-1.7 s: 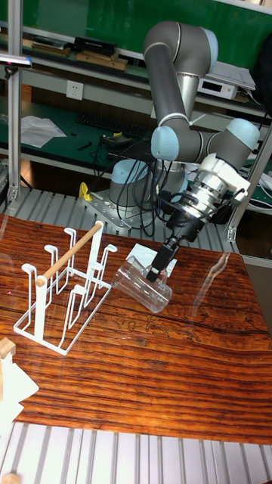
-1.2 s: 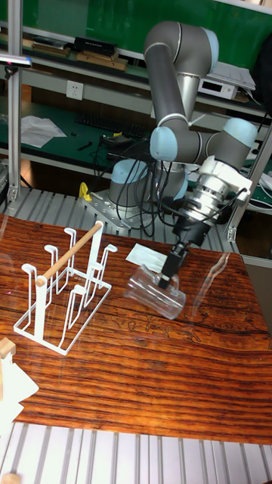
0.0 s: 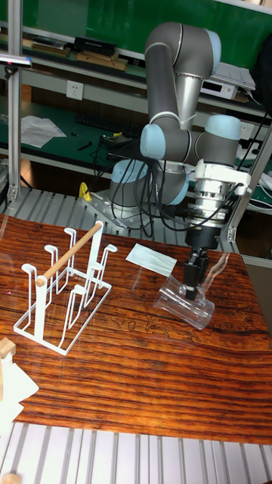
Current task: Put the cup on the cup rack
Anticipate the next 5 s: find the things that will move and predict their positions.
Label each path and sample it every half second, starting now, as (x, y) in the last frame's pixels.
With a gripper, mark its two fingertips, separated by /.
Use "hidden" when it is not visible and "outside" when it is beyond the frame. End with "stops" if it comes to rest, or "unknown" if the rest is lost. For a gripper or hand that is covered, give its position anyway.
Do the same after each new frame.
clear plastic cup with handle: (185, 302) (188, 305) (192, 307) (194, 310) (190, 315) (188, 320) (189, 332) (191, 343) (192, 352) stops
black two-finger gripper: (190, 299)/(191, 296) (196, 300)/(197, 298) (202, 302)/(203, 299) (206, 303)/(207, 300) (206, 301)/(207, 299) (203, 299)/(205, 297) (190, 294)/(192, 292) (176, 289)/(179, 288) (164, 283)/(167, 282) (157, 273)/(160, 273) (154, 270)/(157, 270)

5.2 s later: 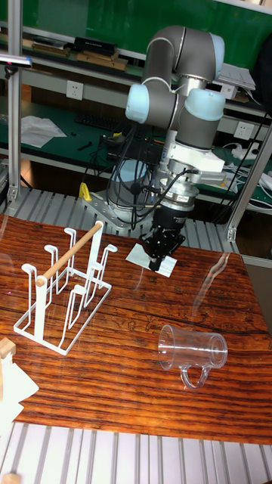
black two-finger gripper: (152, 270)/(156, 270) (144, 262)/(147, 263) (136, 255)/(139, 256) (137, 255)/(140, 256) (137, 255)/(141, 256) (141, 255)/(144, 255) (149, 260)/(152, 261) (160, 273)/(163, 274) (165, 283)/(169, 283) (163, 280)/(166, 281) (169, 284)/(173, 284)

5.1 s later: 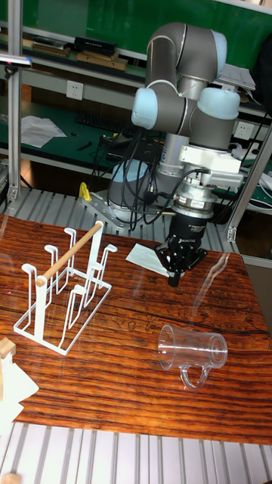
black two-finger gripper: (171, 285)/(175, 285) (173, 287)/(177, 288) (174, 286)/(177, 287) (176, 290)/(179, 290) (180, 299)/(183, 299) (184, 307)/(187, 308) (188, 306)/(192, 307) (195, 306)/(199, 307) (206, 310)/(210, 310) (209, 317)/(213, 318) (212, 325)/(216, 325)

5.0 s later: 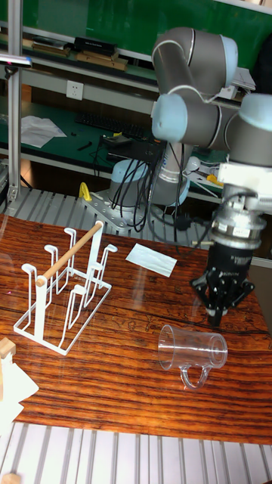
clear plastic cup with handle: (192, 352) (192, 352) (192, 352) (192, 352) (192, 352) (191, 350) (191, 346) (190, 343) (190, 341) (190, 338) (190, 336)
black two-finger gripper: (212, 325)/(216, 325) (207, 342)/(211, 342) (201, 359)/(206, 359) (199, 362)/(203, 363) (196, 366)/(200, 367) (193, 366)/(198, 367) (191, 360)/(195, 361) (189, 355)/(193, 355) (188, 350)/(192, 350) (187, 344)/(191, 344) (186, 338)/(191, 338)

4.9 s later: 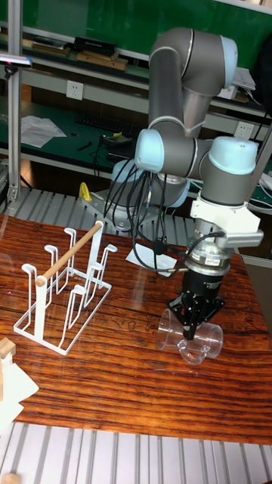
clear plastic cup with handle: (190, 336) (190, 336) (190, 341) (190, 348) stops
black two-finger gripper: (187, 339)/(191, 339) (186, 334)/(190, 335) (189, 334)/(193, 334) (193, 335)/(197, 335) (196, 343)/(200, 343) (198, 352)/(202, 353) (200, 358)/(204, 358) (201, 362)/(205, 362) (201, 364)/(205, 364) (202, 366)/(206, 366) (202, 368)/(206, 368)

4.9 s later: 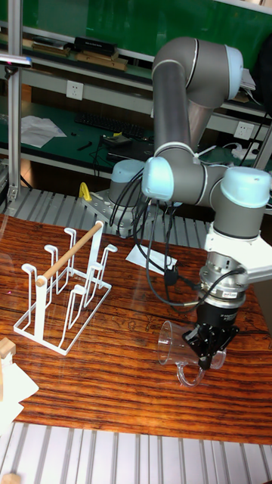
clear plastic cup with handle: (190, 350) (190, 347) (190, 345) (190, 339) (190, 331) stops
black two-finger gripper: (202, 368)/(206, 368) (202, 367)/(205, 367) (201, 366)/(205, 365) (196, 357)/(200, 357) (190, 347)/(194, 346) (188, 347)/(192, 346) (187, 349)/(191, 349) (187, 353)/(191, 353) (187, 359)/(191, 358) (180, 359)/(184, 358) (177, 361)/(180, 359)

